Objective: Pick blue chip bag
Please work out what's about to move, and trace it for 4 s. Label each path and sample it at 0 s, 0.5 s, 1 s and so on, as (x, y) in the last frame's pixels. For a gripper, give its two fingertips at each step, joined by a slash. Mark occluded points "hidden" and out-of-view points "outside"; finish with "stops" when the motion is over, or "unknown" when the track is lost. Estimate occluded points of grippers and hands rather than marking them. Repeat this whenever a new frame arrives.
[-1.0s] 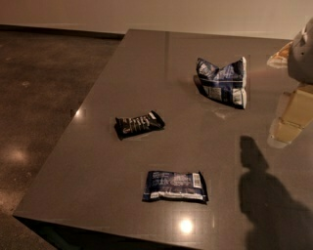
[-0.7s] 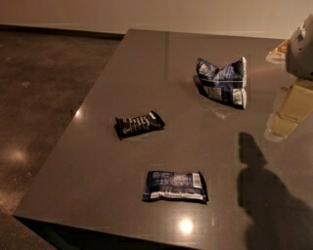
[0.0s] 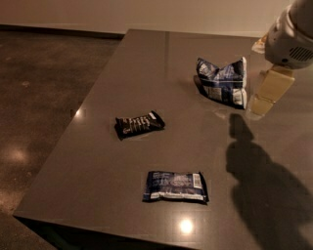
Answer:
blue chip bag: (224, 83) (224, 83) (224, 83) (224, 83) (224, 83) (225, 83) (224, 77) (223, 65) (222, 48)
robot gripper: (252, 117)/(253, 49) (241, 108)/(245, 47) (233, 103)/(239, 49) (227, 100)/(235, 53) (226, 95)/(234, 61) (227, 91)/(233, 70) (226, 82)/(231, 73) (226, 71)/(231, 62) (226, 53)/(230, 45)

